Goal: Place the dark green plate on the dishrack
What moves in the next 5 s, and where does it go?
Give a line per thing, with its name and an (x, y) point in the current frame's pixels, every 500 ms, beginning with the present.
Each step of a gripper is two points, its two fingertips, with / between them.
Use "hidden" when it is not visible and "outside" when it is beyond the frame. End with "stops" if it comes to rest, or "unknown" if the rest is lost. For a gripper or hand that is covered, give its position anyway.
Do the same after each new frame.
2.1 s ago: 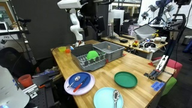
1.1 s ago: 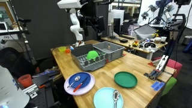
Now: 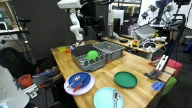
gripper: (99, 39)/(88, 36) (99, 39)/(88, 36) (99, 39)/(88, 36) (99, 39)/(88, 36) (99, 39)/(88, 36) (99, 39)/(88, 36) (100, 40)/(88, 37) (105, 47)/(94, 44) (107, 51)/(96, 49) (107, 51)/(96, 49) (110, 58)/(100, 55)

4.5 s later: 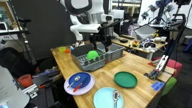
gripper: (107, 51)/(96, 49) (109, 57)/(99, 55) (115, 66)/(105, 63) (116, 67)/(107, 64) (116, 69)/(107, 66) (119, 75)/(111, 72) (122, 77)/(113, 73) (120, 78)/(112, 75) (119, 78)/(113, 76) (118, 77)/(116, 76) (118, 76)/(117, 75)

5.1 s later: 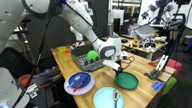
dark green plate: (127, 80) (122, 74) (121, 67) (121, 60) (119, 53) (118, 53) (115, 52) (110, 47) (106, 43) stops
gripper: (118, 75)/(117, 75) (115, 68)/(114, 68) (114, 61)/(114, 61) (114, 54)/(113, 54) (112, 48)/(112, 47) (111, 47)/(110, 47) (108, 46)/(108, 46) (106, 40)/(106, 40) (103, 35)/(102, 35) stops

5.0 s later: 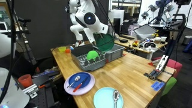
dark green plate: (105, 42) (102, 39) (99, 39) (96, 41) (96, 40) (97, 40) (97, 41) (97, 43) (97, 43) (99, 44) (101, 45)
gripper: (102, 35)/(101, 35) (98, 33)/(98, 32) (98, 31)/(97, 31) (94, 34)/(94, 34) (95, 34)/(95, 33) (96, 34)/(96, 33) (100, 36)/(100, 35) (98, 36)/(98, 35) (98, 36)/(98, 36) (100, 37)/(100, 36) (103, 39)/(104, 38)

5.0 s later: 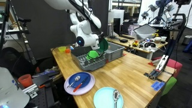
dark green plate: (101, 45) (98, 46) (95, 45) (92, 45) (89, 46) (88, 47) (87, 47) (86, 49) (82, 49) stops
gripper: (103, 39)/(104, 38) (100, 40)/(100, 39) (98, 40)/(98, 40) (95, 39)/(95, 39) (92, 40)/(92, 40) (91, 41)/(91, 40) (91, 42)/(91, 41) (91, 46)/(92, 46) (86, 47)/(87, 47) (86, 49)/(86, 49) (88, 48)/(88, 48)

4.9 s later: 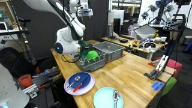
dark green plate: (83, 49) (83, 50) (84, 51) (85, 52) (85, 52) (85, 52) (85, 52) (85, 52) (86, 52) (84, 52) (82, 51)
gripper: (87, 49)/(88, 48) (87, 50)/(88, 49) (88, 51)/(88, 50) (91, 51)/(91, 51) (90, 51)/(91, 51) (90, 51)/(91, 51) (90, 51)/(91, 51) (90, 51)/(91, 51) (92, 52)/(92, 52) (90, 52)/(90, 52) (87, 50)/(87, 49)

